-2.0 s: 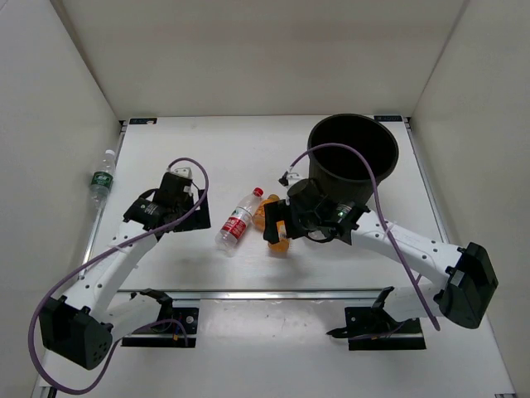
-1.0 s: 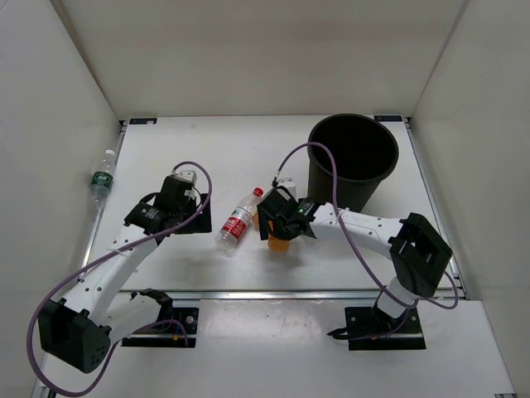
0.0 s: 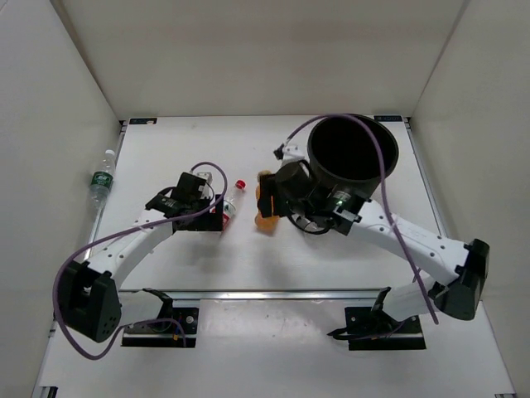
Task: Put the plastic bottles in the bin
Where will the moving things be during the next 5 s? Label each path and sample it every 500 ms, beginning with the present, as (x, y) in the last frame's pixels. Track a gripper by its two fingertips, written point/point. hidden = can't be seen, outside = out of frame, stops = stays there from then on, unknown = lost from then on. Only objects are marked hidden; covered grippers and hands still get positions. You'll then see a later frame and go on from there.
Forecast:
orange juice bottle: (266, 203) (341, 124) (348, 183) hidden hidden (346, 185) (346, 185) hidden hidden (347, 184) (348, 183)
orange juice bottle: (267, 211) (275, 214) (279, 215) (278, 215) (276, 215) stops
clear bottle with red label: (229, 211) (211, 207) (202, 214) (178, 215) (178, 216) (198, 198) (298, 100) (360, 154) hidden (340, 191) hidden
robot's left gripper: (195, 226)/(222, 226) (198, 221)/(225, 222) (195, 214)/(222, 213) (161, 211)/(187, 201) (160, 229)/(185, 219) (186, 196)/(202, 192) (304, 99)/(321, 100) (336, 131)/(363, 137) (230, 132)/(260, 130) (174, 225)/(202, 216) (179, 232)/(206, 223)
robot's right gripper: (263, 203)/(280, 199) (333, 130)/(352, 132) (331, 140)/(363, 143) (293, 164)/(325, 155) (305, 162)/(338, 153) (333, 161)/(368, 157) (405, 169)/(443, 180) (389, 173)/(427, 180) (287, 215)/(315, 196) (306, 228)/(330, 217) (306, 239)/(328, 228)

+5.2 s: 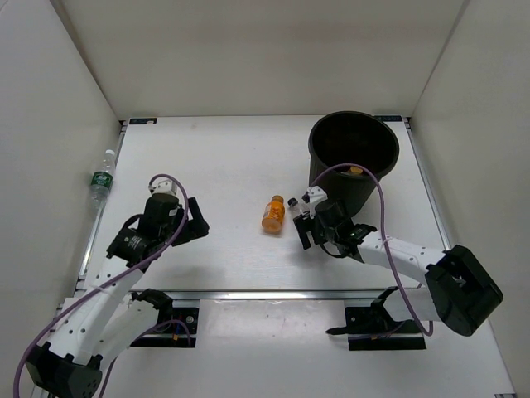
orange juice bottle: (273, 214) (267, 212) (255, 207) (247, 198) (246, 191) (257, 163) (297, 133) (349, 155) (333, 165) stops
small clear bottle with black cap: (304, 221) (297, 201) (286, 154) (335, 139) (343, 162) (345, 165) stops
robot's left gripper: (180, 233)/(207, 225) (183, 233)/(211, 226) (196, 216)/(224, 212) (228, 178)/(252, 181) (235, 184)/(257, 190) (239, 188)/(256, 192) (289, 104)/(309, 107) (328, 125)/(355, 134) (137, 123)/(167, 110) (101, 175)/(128, 169) (92, 184)/(118, 177)
robot's right gripper: (303, 235)/(322, 226) (297, 233)/(311, 225) (286, 175)/(303, 164) (344, 143)/(375, 141) (346, 138)/(380, 135) (353, 139)/(390, 136) (373, 160)/(410, 163) (376, 163)/(413, 166) (360, 170)/(396, 169) (353, 176)/(385, 176) (346, 166)/(377, 168)

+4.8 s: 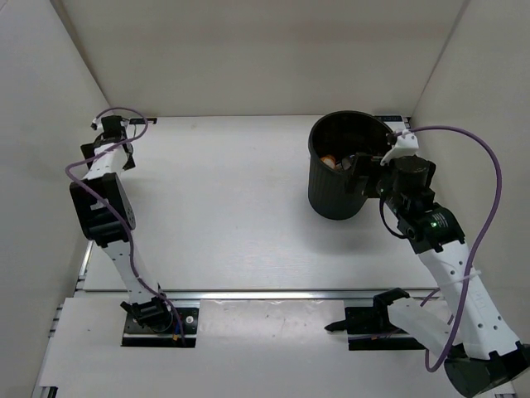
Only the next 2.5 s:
clear bottle with green label: hidden hidden hidden hidden (296, 99) (346, 99)
robot's left gripper: (92, 177)/(118, 171) (87, 183)/(112, 176) (94, 185)/(109, 181) (100, 157)/(115, 153) (265, 108)/(282, 110) (342, 128)/(359, 131)
robot's right gripper: (346, 172)/(378, 173) (340, 159)/(372, 161) (338, 156)/(371, 157) (342, 155)/(375, 156) (356, 164)/(390, 166) (369, 172)/(404, 175)

